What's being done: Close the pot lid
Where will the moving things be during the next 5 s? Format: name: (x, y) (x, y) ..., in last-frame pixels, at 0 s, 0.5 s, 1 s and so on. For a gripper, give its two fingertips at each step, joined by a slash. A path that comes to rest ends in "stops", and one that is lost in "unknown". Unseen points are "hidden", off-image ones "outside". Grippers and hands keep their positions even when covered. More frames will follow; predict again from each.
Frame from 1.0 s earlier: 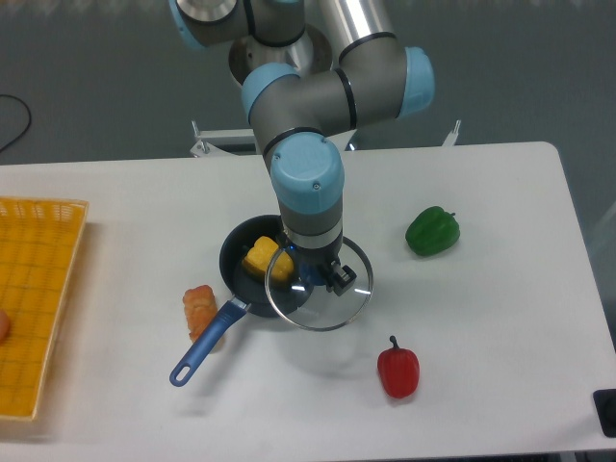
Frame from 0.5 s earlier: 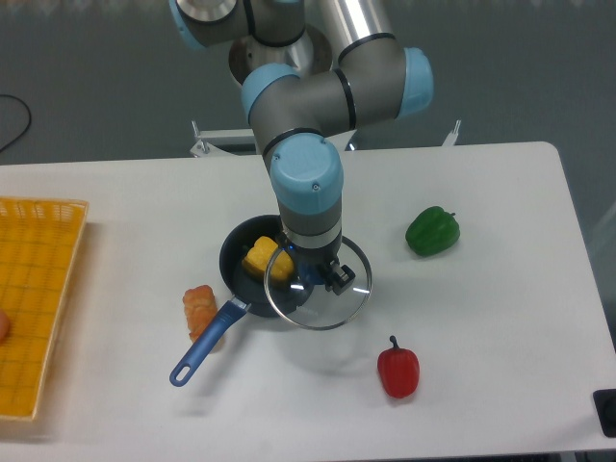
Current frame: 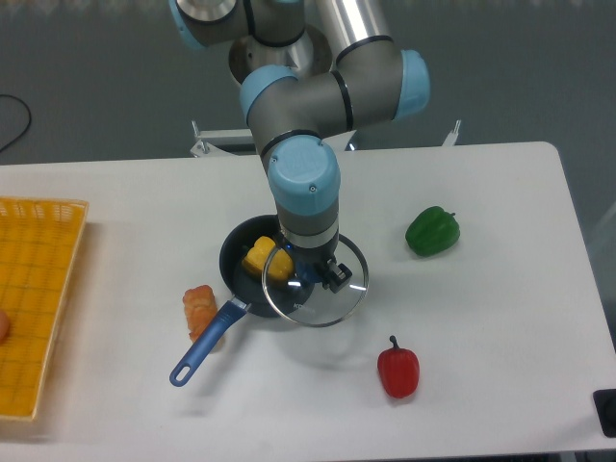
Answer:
glass lid with blue knob: (315, 280) (302, 271) (280, 257) (271, 255) (266, 254) (266, 255) (266, 255) (267, 259) stops
gripper: (327, 286)/(302, 262) (312, 279)/(289, 254) (285, 264)/(264, 239) (274, 256)/(253, 232) (269, 263)/(248, 239) (268, 263)/(247, 239) (268, 264)/(247, 239) (269, 267)/(249, 242) stops

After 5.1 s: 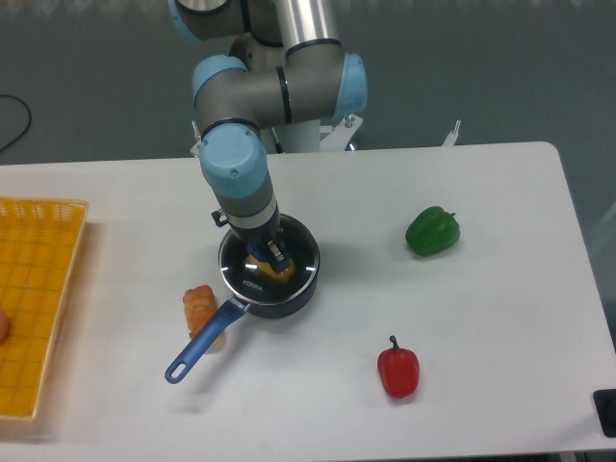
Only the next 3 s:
gripper: (272, 267)/(253, 242) (275, 269)/(255, 244) (277, 271)/(257, 245) (283, 276)/(254, 237) (284, 279)/(254, 239) (296, 285)/(262, 246) (372, 259)/(346, 211)

